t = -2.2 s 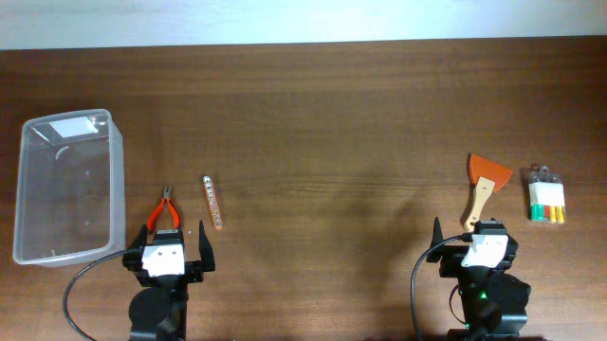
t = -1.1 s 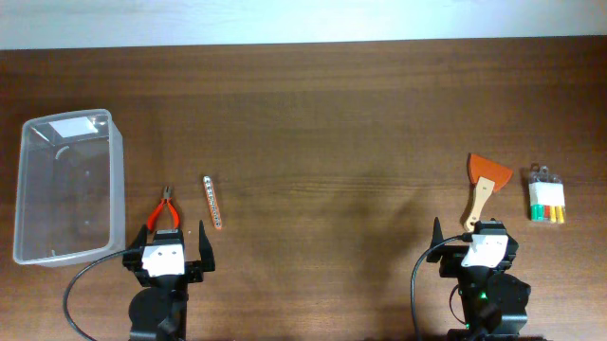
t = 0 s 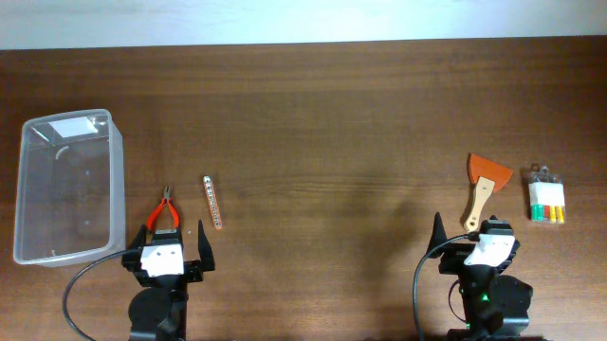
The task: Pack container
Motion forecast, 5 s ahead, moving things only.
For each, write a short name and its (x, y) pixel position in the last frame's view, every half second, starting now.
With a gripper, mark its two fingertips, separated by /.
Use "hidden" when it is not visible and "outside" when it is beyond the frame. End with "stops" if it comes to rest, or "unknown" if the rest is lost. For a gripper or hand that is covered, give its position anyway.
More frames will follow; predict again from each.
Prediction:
clear plastic container: (70, 187) (70, 187) (70, 187) (70, 187) (70, 187) (70, 187) (70, 186) (72, 182) (80, 173) (144, 124) (260, 135)
robot's left gripper: (146, 226)/(199, 222) (129, 219)/(185, 211) (93, 239)/(141, 205) (71, 278)/(81, 223) (68, 277)/(73, 227) (73, 282)/(80, 239) (71, 268)/(73, 251) (71, 258)/(71, 257) (76, 251)/(76, 249) (87, 182)/(88, 180) (203, 153)/(204, 152)
robot's right gripper: (439, 214)/(489, 217) (436, 192)/(485, 196) (432, 156)/(481, 163) (431, 145)/(481, 148) (431, 147)/(481, 149) (431, 148)/(481, 150) (431, 148)/(481, 150) (431, 148)/(481, 150) (431, 148)/(481, 150) (436, 148)/(486, 149) (454, 148)/(508, 151)

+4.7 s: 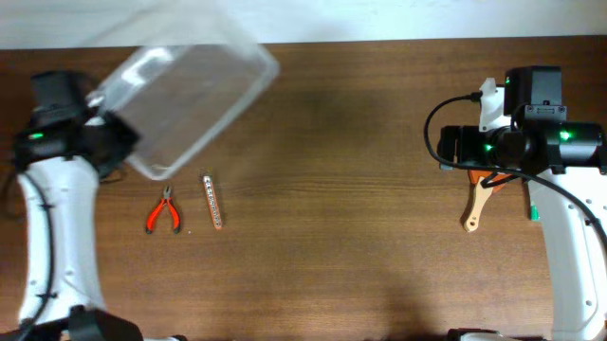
clear plastic container: (183, 95) (311, 162) (322, 178) stops
robot's left gripper: (126, 146)/(128, 145) (232, 168)/(233, 168) (246, 187)/(248, 187) (244, 186)/(250, 186) (234, 193)/(250, 193) (228, 176)/(249, 176) (159, 123)/(206, 115) (101, 156)/(159, 140) (140, 187)/(192, 179) stops
robot's right gripper: (440, 148)/(492, 149) (471, 148)/(526, 157) (475, 149)/(530, 159) (475, 149)/(530, 159) (475, 149)/(530, 159) (475, 149)/(530, 160) (480, 153)/(536, 164) (524, 209)/(579, 249) (493, 179)/(537, 211) (462, 185)/(500, 209) (457, 189)/(495, 210)

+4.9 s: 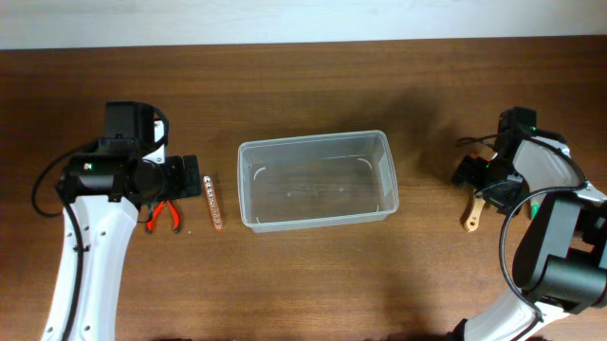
orange scraper with wooden handle: (486, 188) (485, 187) (484, 186) (483, 185) (483, 182) (483, 180) (484, 162) (407, 127) (349, 143) (326, 183) (324, 194)
robot's right gripper: (458, 187)/(497, 209) (453, 190)/(491, 212) (462, 197)/(481, 208) (466, 201)/(475, 206) (469, 203)/(473, 205) (469, 203)/(473, 205) (475, 178)/(480, 180) (427, 122)/(433, 119) (352, 169)/(353, 163) (341, 194)/(342, 190) (341, 209)/(347, 186)

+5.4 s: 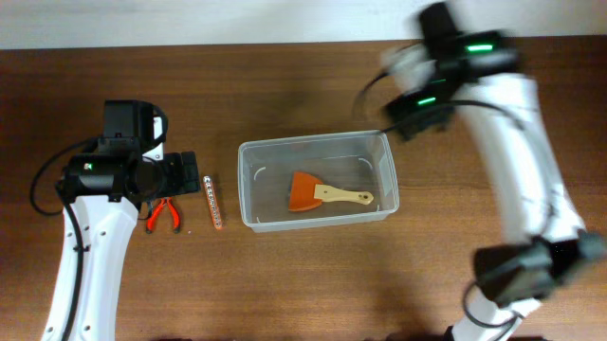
clear pack of multicolored screwdrivers: hidden (546, 195) (546, 195) (546, 195) (544, 194) (543, 194) (542, 194) (542, 194) (540, 191) (526, 130) (413, 117)
robot's right gripper: (394, 129)/(435, 104) (575, 141)/outside (548, 178)/(598, 188) (523, 190)/(566, 196) (516, 197)/(558, 203) (522, 197)/(554, 202) (526, 198)/(550, 202) (526, 198)/(550, 202) (525, 197)/(548, 202) (532, 130)/(558, 132) (370, 122)/(383, 95)

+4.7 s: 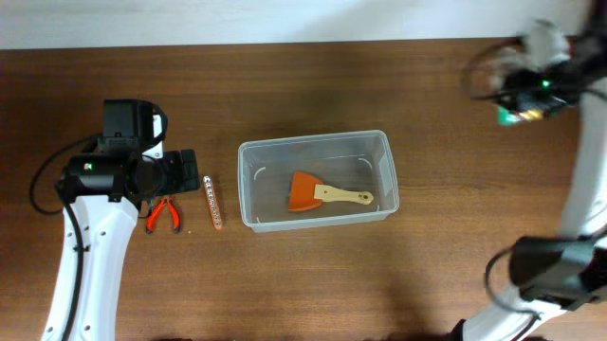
clear pack of multicolored screwdrivers: (517, 90) (343, 134) (328, 179) (329, 188) stops
robot's left gripper: (136, 180)/(189, 172) (136, 181)/(189, 172) (136, 181)/(189, 172) (136, 181)/(189, 172) (137, 186)/(189, 177) (138, 198)/(191, 188) (180, 200)/(223, 187) (190, 208)/(230, 195) (188, 206)/(229, 194) (196, 208)/(237, 199) (204, 207)/(233, 201)
robot's right gripper: (486, 95)/(513, 85) (331, 150)/(337, 122) (327, 193)/(331, 171) (329, 199)/(333, 178) (331, 182)/(345, 145) (463, 66)/(526, 48) (498, 76)/(558, 73) (493, 77)/(550, 75) stops

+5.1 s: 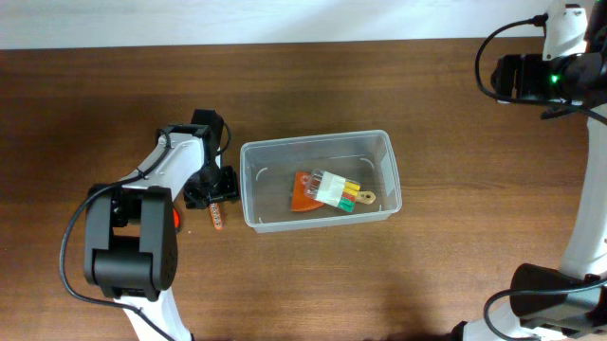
clear pack of multicolored screwdrivers: (332, 189) (332, 189) (332, 189) (332, 189) (332, 189) (332, 189) (336, 186) (342, 179) (345, 175) stops
orange strip of metal sockets: (212, 202) (216, 201) (213, 200) (206, 199) (236, 184) (274, 166) (286, 165) (282, 177) (279, 184) stops
robot's left gripper: (205, 207)/(232, 201) (214, 205)/(224, 203) (216, 205)/(222, 204) (209, 208)/(215, 207) (197, 103)/(204, 104) (285, 145)/(287, 151) (288, 173)/(290, 180) (277, 166)/(288, 196) (150, 128)/(201, 161) (91, 198)/(144, 203) (116, 210)/(160, 220)

